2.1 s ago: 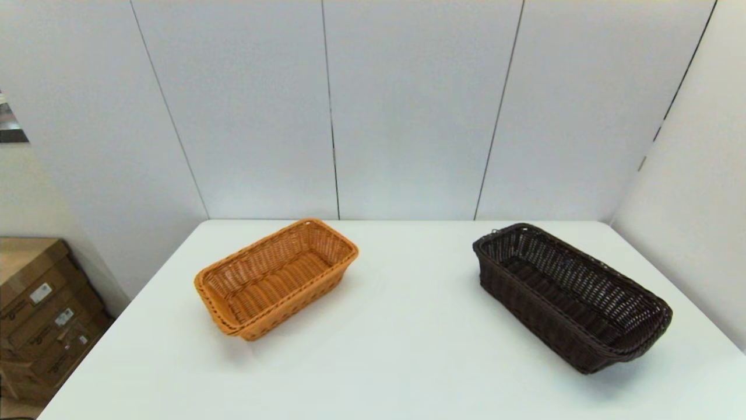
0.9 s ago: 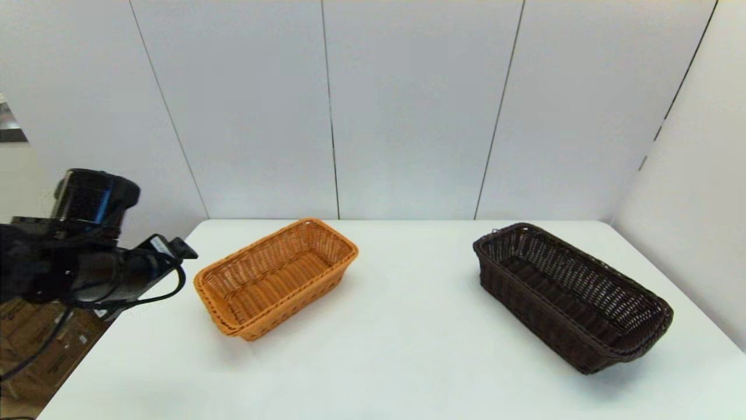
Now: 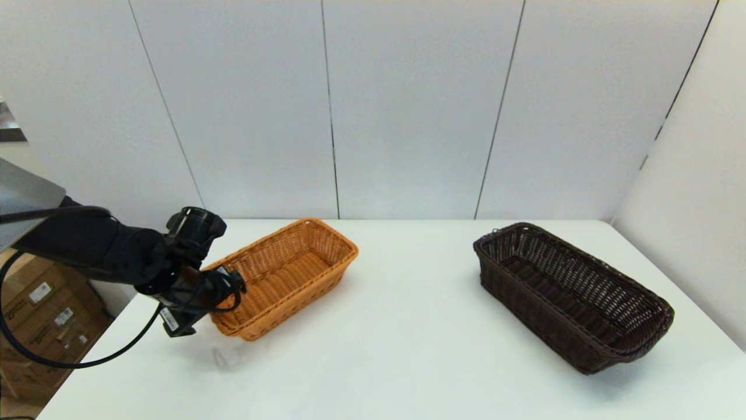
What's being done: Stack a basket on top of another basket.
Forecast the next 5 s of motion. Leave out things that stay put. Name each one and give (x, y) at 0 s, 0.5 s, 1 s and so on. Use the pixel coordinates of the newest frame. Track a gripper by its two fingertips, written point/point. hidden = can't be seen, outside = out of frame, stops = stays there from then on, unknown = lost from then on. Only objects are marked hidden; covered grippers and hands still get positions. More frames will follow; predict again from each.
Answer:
orange wicker basket: (276, 279) (276, 279) (276, 279) (284, 271) (296, 261) (325, 261) (360, 275) (375, 290) (389, 305) (394, 315) (393, 320)
robot's left gripper: (196, 330)/(242, 294) (201, 341)/(246, 304) (215, 333)/(238, 314) (227, 320)/(233, 315) (242, 302)/(247, 296) (265, 297)/(271, 293) (296, 299)/(302, 297) (315, 308)/(321, 306) (322, 317)/(328, 316) (321, 325)/(327, 323) (321, 328)/(327, 326)

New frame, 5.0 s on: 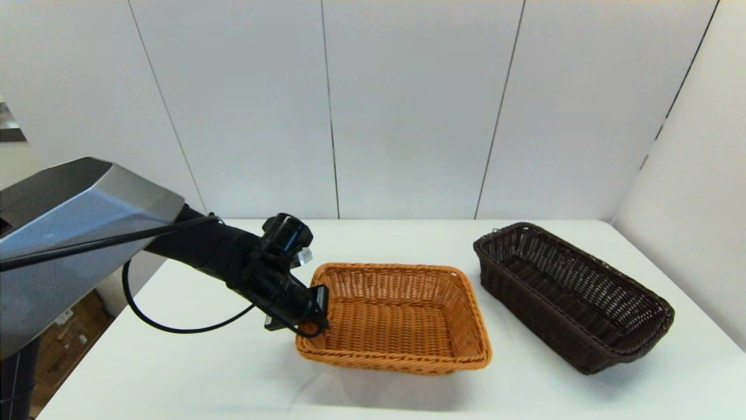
robot's left gripper: (321, 328)/(327, 326) (311, 326)/(336, 320) (296, 319)/(336, 310) (288, 287)/(336, 276) (208, 234)/(272, 218) (55, 266)/(143, 245) outside/(41, 312) outside outside outside outside

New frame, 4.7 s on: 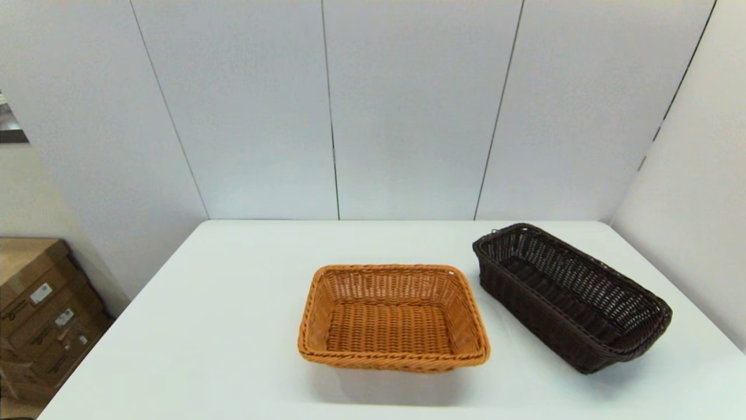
robot's right gripper: outside outside outside outside outside outside (735, 325)/outside (653, 311)/(735, 351) (619, 319)/(694, 358) (605, 324)/(673, 366) (596, 327)/(659, 370)

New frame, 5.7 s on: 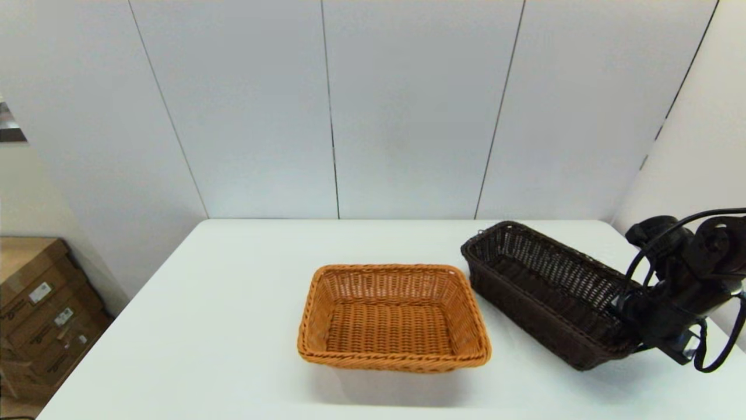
dark brown wicker basket: (563, 294) (571, 280) (579, 266) (583, 240) (536, 253) (491, 264) (450, 269) (414, 283) (403, 294) (396, 287) (392, 277)
robot's right gripper: (618, 345)/(626, 351) (621, 336)/(628, 342) (636, 303)/(641, 311) (643, 284)/(648, 292) (606, 288)/(612, 295) (567, 283)/(573, 288) (517, 270)/(523, 273) (484, 280)/(490, 283) (473, 288)/(479, 291) (468, 280)/(474, 282) (466, 273)/(472, 276)

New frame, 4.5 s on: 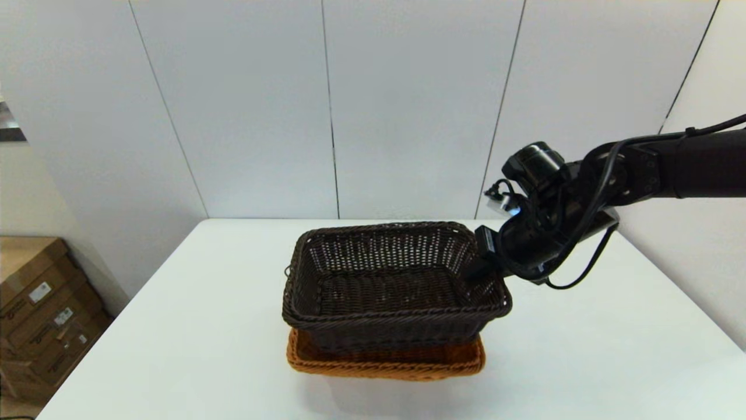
dark brown wicker basket: (395, 287) (392, 277) (390, 278) (386, 283) (385, 291) (384, 297) (384, 303) stops
robot's right gripper: (467, 279)/(474, 281) (466, 273)/(472, 276) (464, 273)/(470, 276) (459, 277)/(465, 280) (457, 285)/(463, 288) (455, 289)/(464, 292) (444, 276)/(478, 291) (463, 240)/(506, 262) (496, 235)/(546, 259) (601, 247)/(669, 270) outside

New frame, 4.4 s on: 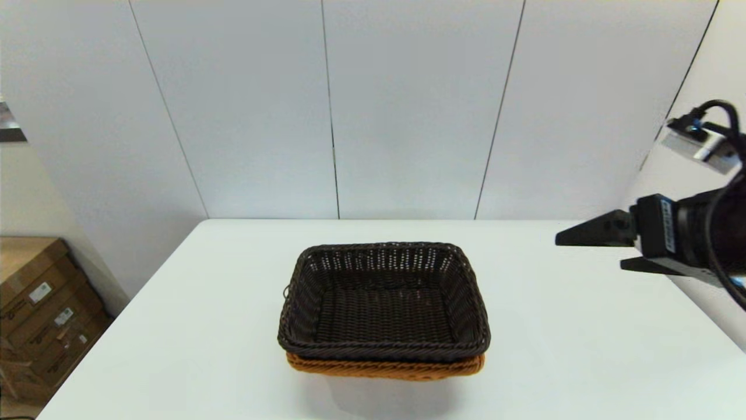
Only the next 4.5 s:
robot's right gripper: (575, 243)/(639, 265) (737, 276)/outside outside outside outside outside outside outside outside outside

